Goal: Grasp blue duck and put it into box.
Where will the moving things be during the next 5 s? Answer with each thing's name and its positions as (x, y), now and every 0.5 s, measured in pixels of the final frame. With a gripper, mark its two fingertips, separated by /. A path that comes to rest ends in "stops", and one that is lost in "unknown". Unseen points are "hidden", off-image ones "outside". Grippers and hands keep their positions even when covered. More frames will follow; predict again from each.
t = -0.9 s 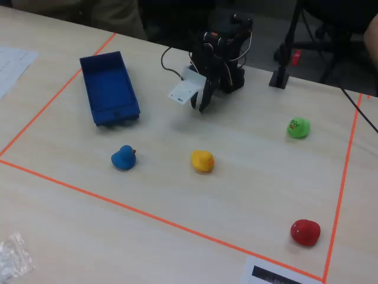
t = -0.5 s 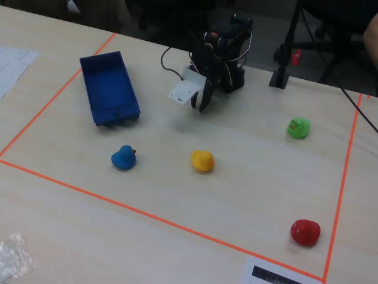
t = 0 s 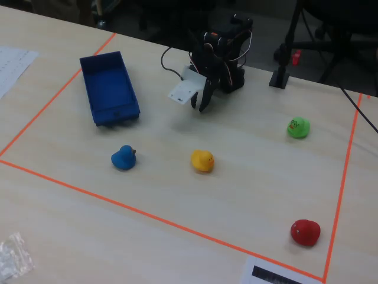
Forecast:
blue rubber duck: (124, 158) (124, 158) (124, 158) (124, 158) (121, 157) (119, 157) (99, 96) (95, 60) (103, 77) stops
gripper: (195, 109)/(198, 111) (197, 110)/(200, 112) (171, 106)/(182, 112) (116, 127)/(128, 141) (114, 148)/(125, 162) (119, 154)/(121, 156) (85, 105)/(85, 106) (100, 58)/(100, 60) (98, 68)/(99, 79) (118, 68)/(124, 79) (201, 109)/(201, 109)

